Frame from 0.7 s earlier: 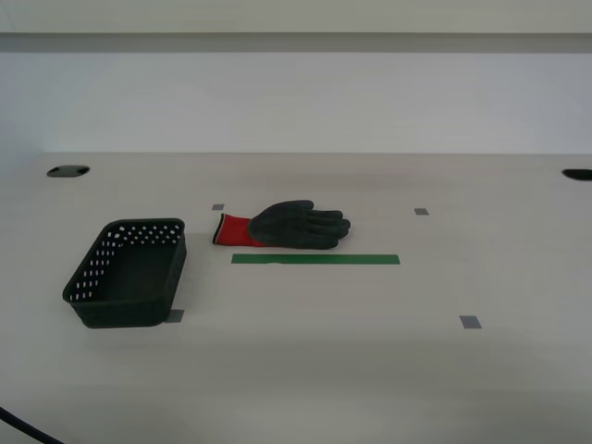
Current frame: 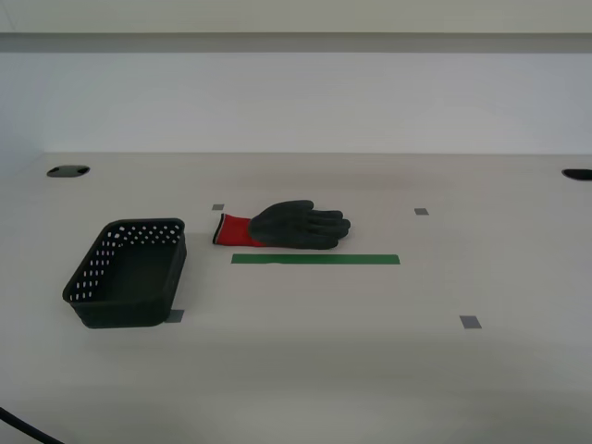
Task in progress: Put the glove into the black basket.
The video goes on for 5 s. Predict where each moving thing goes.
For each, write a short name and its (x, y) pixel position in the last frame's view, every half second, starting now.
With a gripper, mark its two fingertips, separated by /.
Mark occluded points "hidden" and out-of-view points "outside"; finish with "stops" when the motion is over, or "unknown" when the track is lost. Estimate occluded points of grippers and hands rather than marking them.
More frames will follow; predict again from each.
black glove with red cuff: (284, 227) (284, 227) (284, 227) (284, 227) (284, 227) (284, 227) (284, 227) (282, 229) (280, 232) (271, 209) (256, 171)
robot's left gripper: outside outside outside (218, 10)/(218, 10) (269, 116)/(269, 116) (299, 190)/(299, 190) (300, 211)/(302, 212) (272, 209)/(298, 217) (276, 231)/(303, 236) (292, 239)/(293, 239) (294, 192)/(294, 192)

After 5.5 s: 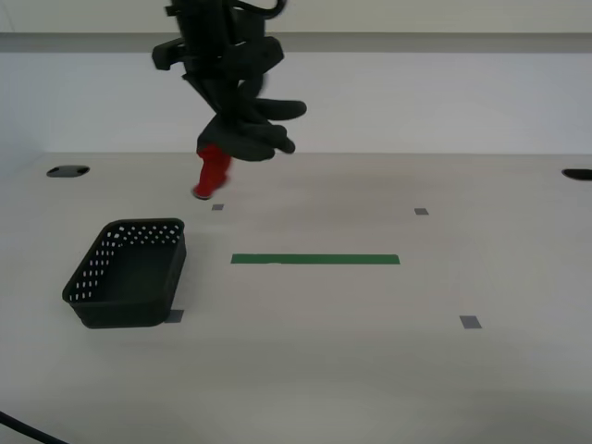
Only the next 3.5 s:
black glove with red cuff: (242, 133) (131, 205) (132, 246) (135, 248) stops
robot's left gripper: (229, 128)/(230, 128) (105, 203)/(105, 203) (117, 243)/(117, 243) (96, 237)/(123, 237) (118, 195)/(119, 195) (120, 193)/(121, 193) stops

